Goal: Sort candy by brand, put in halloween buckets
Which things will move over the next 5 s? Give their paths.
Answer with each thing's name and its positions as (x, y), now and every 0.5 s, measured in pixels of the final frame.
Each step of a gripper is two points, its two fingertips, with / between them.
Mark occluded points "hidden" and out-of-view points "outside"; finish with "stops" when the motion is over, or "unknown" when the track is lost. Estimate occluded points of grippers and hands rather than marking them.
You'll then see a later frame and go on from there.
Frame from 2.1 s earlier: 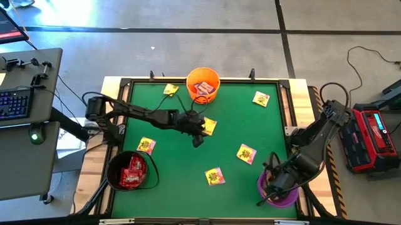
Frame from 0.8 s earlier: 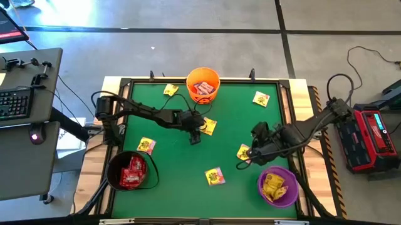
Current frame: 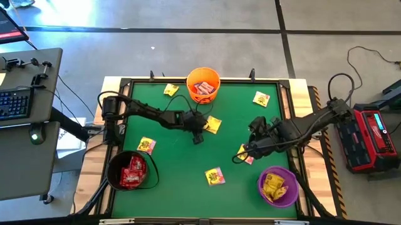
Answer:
yellow candy packet: (212, 124) (214, 124) (214, 124) (214, 124) (214, 124) (216, 123) (217, 122) (217, 122) (217, 124) (220, 126) (224, 125)
robot's left gripper: (204, 127)/(204, 129) (205, 128)/(205, 128) (204, 129)/(204, 131) (206, 126)/(207, 133) (206, 126)/(209, 131) (209, 127)/(213, 131) (209, 121)/(213, 127) (207, 120)/(212, 126) (210, 125)/(212, 128) (215, 128)/(215, 128) (216, 126)/(216, 126)
robot's right gripper: (251, 137)/(255, 133) (250, 135)/(255, 131) (250, 134)/(254, 130) (248, 133)/(253, 129) (246, 130)/(250, 126) (245, 127)/(249, 124) (244, 128)/(249, 124) (244, 127)/(248, 123) (244, 126)/(248, 122) (240, 131)/(244, 126) (234, 136)/(236, 127)

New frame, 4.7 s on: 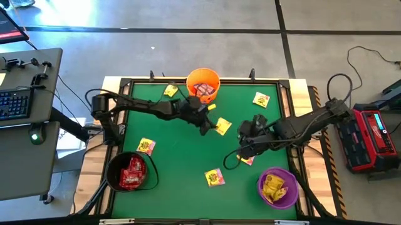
yellow candy packet: (222, 126) (224, 124) (227, 125) (227, 127) hidden hidden (269, 184) (270, 182) (269, 184) hidden (274, 182)
robot's left gripper: (216, 127)/(216, 127) (218, 126)/(218, 126) (220, 124)/(220, 124) (220, 127)/(220, 127) (223, 120)/(221, 121) (221, 116)/(219, 119) (221, 117)/(219, 120) (221, 117)/(219, 120) (221, 117)/(219, 120) (221, 116)/(219, 119) (218, 105)/(218, 108)
robot's right gripper: (237, 137)/(241, 131) (230, 130)/(232, 121) (223, 126)/(227, 117) (222, 127)/(222, 125) (229, 128)/(229, 128) (251, 165)/(251, 165) (277, 181)/(277, 181) (276, 184)/(276, 184) (276, 185)/(276, 185) (273, 190)/(275, 187) (260, 162)/(265, 156)

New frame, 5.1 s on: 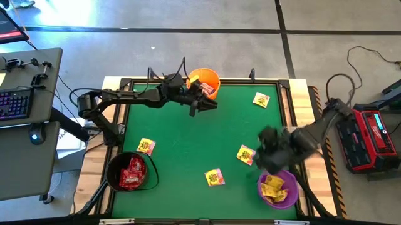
yellow and pink candy packet: (261, 99) (261, 99) hidden hidden hidden hidden (259, 107) (264, 140) (270, 172) (271, 181) (270, 184)
robot's left gripper: (218, 105)/(217, 107) (216, 102)/(216, 103) stops
robot's right gripper: (257, 150)/(262, 145) (258, 113)/(265, 114) (260, 99)/(270, 103) (256, 101)/(265, 105) (258, 103)/(261, 104) (254, 96)/(254, 96) (259, 112)/(259, 112) (269, 161)/(269, 161) (281, 183)/(281, 183) (280, 193)/(280, 193) (281, 191)/(287, 189)

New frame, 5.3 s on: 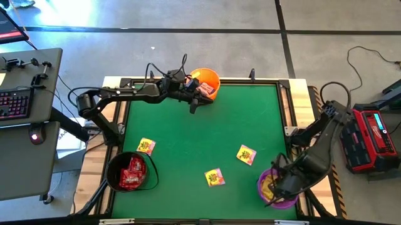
yellow and pink candy packet: (246, 154) (246, 154) hidden hidden (246, 154) (247, 155) (248, 155) (251, 154) (261, 167) (274, 189) (276, 194)
robot's left gripper: (213, 102)/(213, 102) (213, 101)/(213, 102) (213, 103)/(213, 104) (212, 103)/(212, 104) (212, 104)/(212, 104) (211, 105)/(211, 105) (211, 105)/(211, 106) (211, 105)/(211, 105) (211, 105)/(211, 105) (211, 105)/(211, 105) (196, 95)/(197, 96)
robot's right gripper: (283, 187)/(290, 183) (263, 162)/(269, 157) (243, 155)/(248, 145) (240, 155)/(244, 145) (233, 147)/(238, 139) (238, 151)/(242, 143) (242, 153)/(246, 148) (243, 146)/(244, 146) (257, 157)/(257, 157) (274, 182)/(274, 182) (273, 187)/(276, 185)

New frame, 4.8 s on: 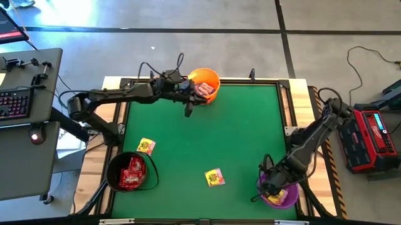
yellow and pink candy packet: (276, 194) (275, 193) (273, 190) stops
yellow candy packet: hidden (170, 90) (170, 90) (170, 89) (170, 89) (170, 88) (170, 84) (177, 85) (191, 93) (200, 99) (202, 102)
robot's left gripper: (208, 101)/(208, 101) (173, 92)/(174, 92) (167, 94)/(169, 97) (160, 92)/(166, 97) (163, 93)/(169, 96) (167, 94)/(167, 94) (167, 91)/(167, 91) (172, 92)/(172, 92) (193, 100)/(193, 100) (201, 108)/(201, 108) (204, 111)/(204, 111)
robot's right gripper: (271, 187)/(272, 187) (273, 180)/(279, 174) (265, 166)/(272, 159) (258, 157)/(265, 151) (257, 154)/(263, 148) (256, 154)/(263, 147) (256, 154)/(263, 147) (242, 138)/(249, 134) (227, 118)/(234, 114) (204, 107)/(212, 101) (199, 101)/(207, 95)

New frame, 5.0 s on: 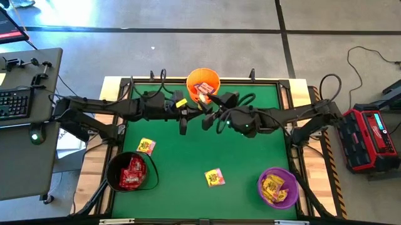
yellow candy packet: (202, 102) (204, 104) (217, 105) (244, 146) (264, 180) (270, 193) hidden hidden (274, 194) (275, 191) (274, 188)
robot's left gripper: (204, 111)/(204, 111) (208, 114)/(208, 114) (206, 112)/(207, 116) (203, 113)/(204, 117) (203, 108)/(204, 112) (203, 107)/(204, 111) (203, 108)/(204, 112) (203, 114)/(203, 118) (203, 114)/(203, 118) (202, 112)/(203, 116) (194, 108)/(196, 111)
robot's right gripper: (199, 101)/(207, 95) (202, 99)/(204, 98) (213, 97)/(214, 97) (239, 144)/(239, 144) (269, 174)/(269, 174) (272, 185)/(272, 185) (275, 185)/(275, 185) (278, 182)/(278, 181) (280, 185)/(287, 181) (254, 174)/(259, 166) (222, 179)/(222, 170)

